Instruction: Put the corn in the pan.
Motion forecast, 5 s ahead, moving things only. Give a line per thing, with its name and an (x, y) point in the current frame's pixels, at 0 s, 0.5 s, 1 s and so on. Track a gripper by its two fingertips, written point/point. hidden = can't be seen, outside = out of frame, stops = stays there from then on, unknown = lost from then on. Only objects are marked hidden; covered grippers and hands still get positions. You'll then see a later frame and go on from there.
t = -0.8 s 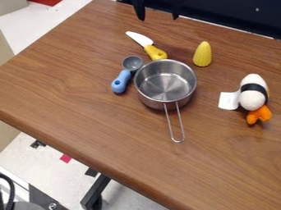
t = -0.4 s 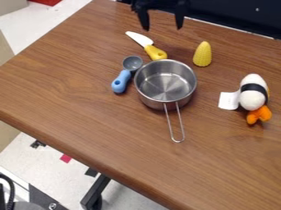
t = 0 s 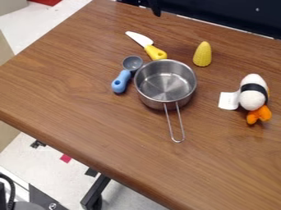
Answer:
yellow toy corn: (202, 55) (202, 55) (202, 55) (203, 55) (205, 54) (210, 46) (199, 33) (180, 36) (174, 53) (167, 69) (163, 78)
black robot gripper: (159, 16)/(191, 14) (182, 36)/(216, 35) (193, 50)/(228, 49) (189, 57)/(221, 55) (193, 60)/(218, 59) (198, 54)/(221, 53) (187, 41)/(211, 39) (169, 45)/(192, 44) (162, 60)/(185, 61) (155, 75)/(178, 78) (151, 85)/(173, 88)

